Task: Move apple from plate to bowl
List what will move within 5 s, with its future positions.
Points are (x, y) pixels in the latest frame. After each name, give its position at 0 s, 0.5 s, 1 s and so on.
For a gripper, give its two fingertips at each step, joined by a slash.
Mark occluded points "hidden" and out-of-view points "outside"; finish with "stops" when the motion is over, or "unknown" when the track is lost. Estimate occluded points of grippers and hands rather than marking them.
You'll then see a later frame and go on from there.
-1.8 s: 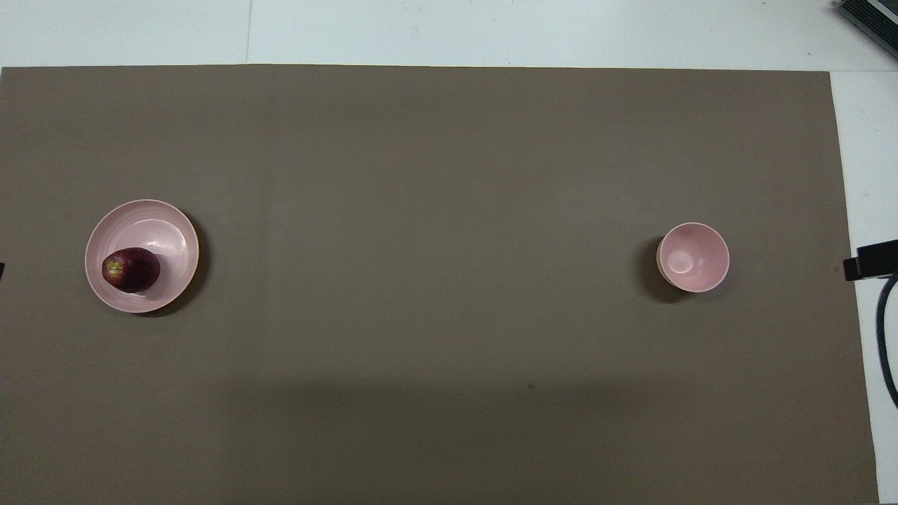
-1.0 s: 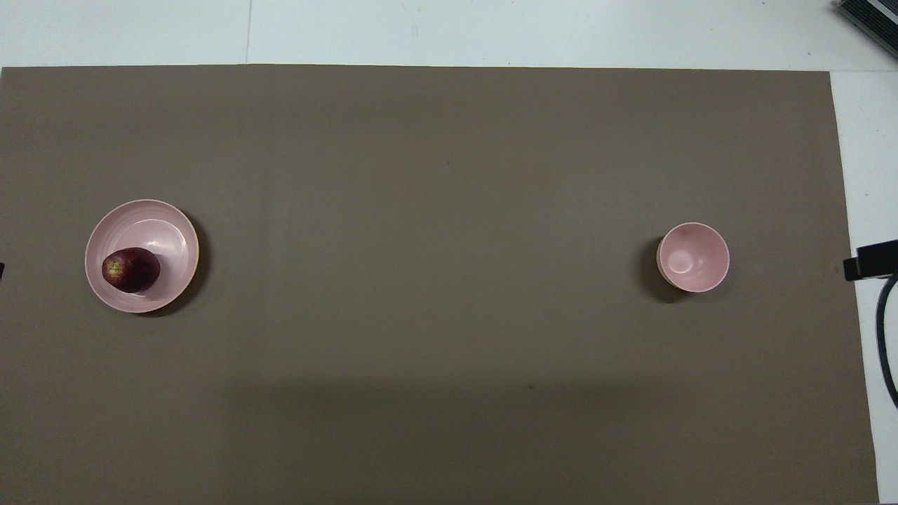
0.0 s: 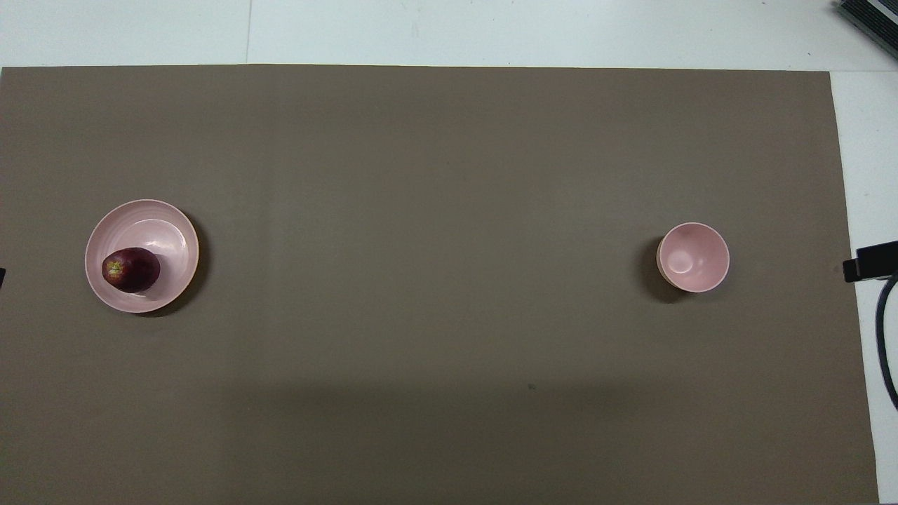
dark red apple: (130, 269) (130, 269) (130, 269) (130, 269) (130, 269) (130, 269) (130, 269) (130, 269) (137, 267) (155, 261) (212, 259)
robot's left gripper: outside (19, 274)/outside (84, 260)/(11, 253) (108, 258)/(45, 250) (137, 265)/(80, 259) (146, 272)/(93, 268) (149, 273)/(97, 269) (148, 270)/(97, 266) (150, 266)/(106, 262) (154, 265)/(116, 261) (215, 249)/(180, 252)
robot's right gripper: outside/(852, 272) outside/(852, 276) outside/(853, 277) (897, 281)/(815, 282) (829, 270)/(753, 269) (804, 268)/(730, 264) (800, 271)/(727, 267) (800, 272)/(727, 268) (800, 272)/(727, 268) (800, 272)/(727, 268) (790, 273)/(720, 267)

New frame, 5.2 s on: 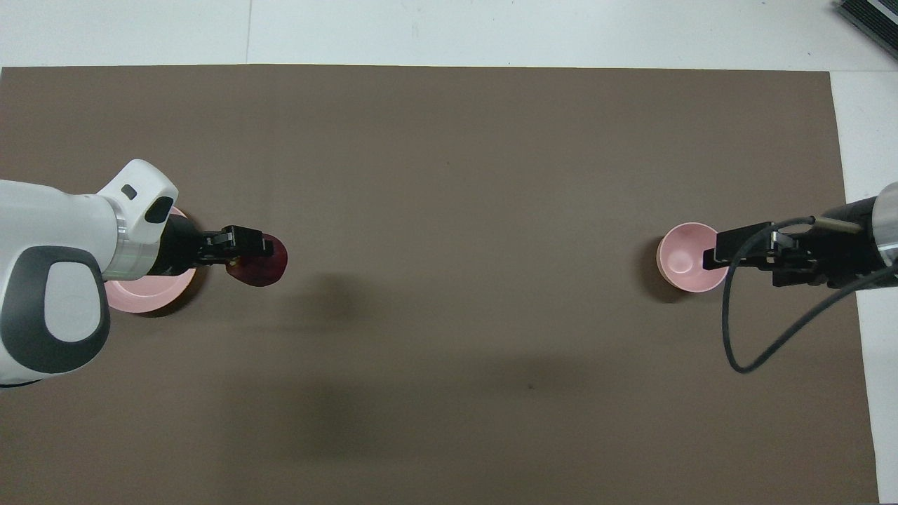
dark red apple: (257, 260) (345, 261) (415, 245) (443, 231) (460, 225) (463, 226) (463, 226) (463, 227) (462, 227) (464, 226) (502, 222)
robot's left gripper: (266, 247)/(232, 255) (350, 244)/(324, 260) (421, 226)/(395, 244) (454, 211)/(428, 231) (466, 208)/(439, 228) (467, 207)/(440, 227) (467, 207)/(440, 227) (467, 207)/(440, 227) (467, 207)/(439, 227) (457, 197)/(421, 225) (422, 186)/(388, 214)
robot's right gripper: (773, 276)/(708, 261) (705, 277)/(659, 227) (582, 249)/(559, 178) (521, 245)/(505, 174) (488, 262)/(468, 193) (486, 259)/(465, 192) (478, 256)/(458, 190) (467, 258)/(447, 193) (463, 253)/(446, 199) (466, 254)/(448, 200) (499, 243)/(479, 191)

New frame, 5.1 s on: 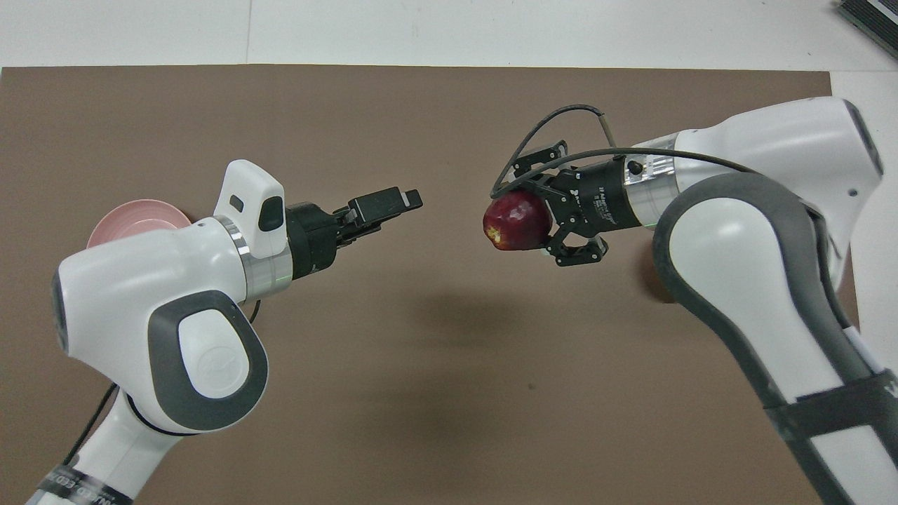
dark red apple: (516, 220) (626, 233) (697, 248) (704, 252) (699, 258) stops
robot's left gripper: (415, 196)/(377, 219) (323, 243)/(270, 248) (209, 220)/(142, 219) (110, 230)/(27, 226) (89, 254)/(1, 250) (86, 251)/(0, 250) stops
robot's right gripper: (522, 242)/(500, 192) (641, 240)/(604, 211) (718, 246)/(674, 237) (718, 248)/(676, 242) (715, 253)/(674, 249) (712, 256)/(671, 251) (711, 256)/(671, 251) (710, 257)/(670, 252) (711, 257)/(669, 252) (718, 253)/(670, 247) (750, 239)/(695, 232)

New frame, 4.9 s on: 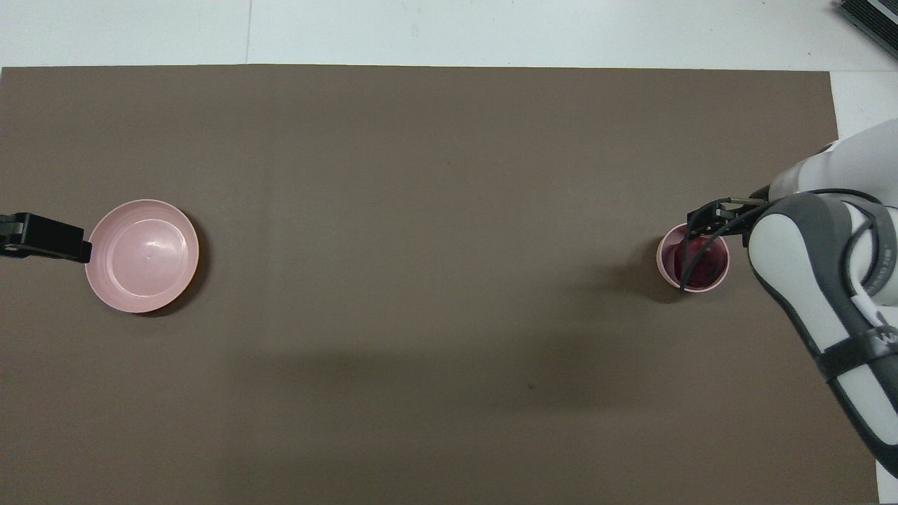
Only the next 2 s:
robot's right gripper: (742, 240)/(689, 233) (761, 236)/(698, 226) (869, 242)/(790, 227) outside/(858, 256) outside/(849, 273)

